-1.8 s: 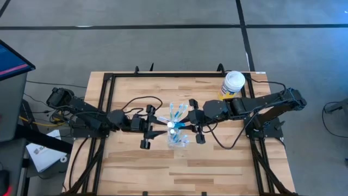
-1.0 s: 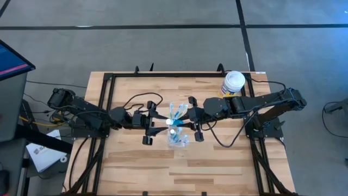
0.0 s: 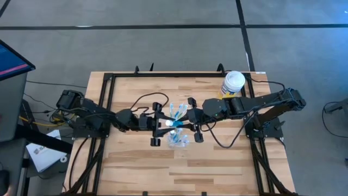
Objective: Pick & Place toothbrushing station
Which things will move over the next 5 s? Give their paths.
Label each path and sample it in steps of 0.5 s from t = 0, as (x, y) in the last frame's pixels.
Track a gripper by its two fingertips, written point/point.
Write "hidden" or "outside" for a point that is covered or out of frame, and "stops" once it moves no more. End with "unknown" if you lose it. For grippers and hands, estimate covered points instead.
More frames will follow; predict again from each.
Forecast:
robot's right gripper: (177, 126)/(176, 122) (177, 126)/(177, 122) (177, 126)/(177, 122) (179, 129)/(178, 123) (183, 128)/(181, 120) (188, 125)/(187, 119) (190, 122)/(190, 117) stops

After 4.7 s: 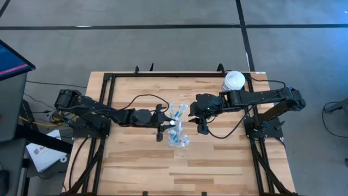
robot's left gripper: (175, 121)/(175, 124) (175, 120)/(176, 123) (177, 122)/(177, 125) (178, 123)/(178, 126) (178, 123)/(178, 127) (178, 122)/(178, 127) (179, 120)/(179, 124) (178, 119)/(178, 123) (176, 119)/(176, 124) (172, 118)/(172, 123) (165, 114)/(165, 119)
robot's right gripper: (189, 121)/(189, 117) (189, 121)/(189, 117) (189, 121)/(189, 117) (189, 121)/(189, 117) (189, 121)/(189, 117) (189, 121)/(189, 117) (187, 120)/(186, 116) (194, 118)/(194, 116) (201, 117)/(201, 115) (205, 117)/(204, 115) (209, 112)/(209, 110)

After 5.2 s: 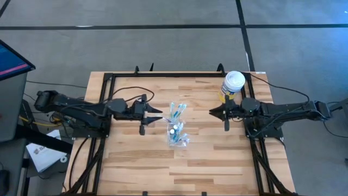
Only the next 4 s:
robot's left gripper: (163, 113)/(163, 117) (160, 111)/(160, 115) (153, 109)/(153, 113) (136, 106)/(136, 111) stops
robot's right gripper: (209, 113)/(209, 111) (213, 110)/(214, 108) (226, 111)/(226, 109) stops

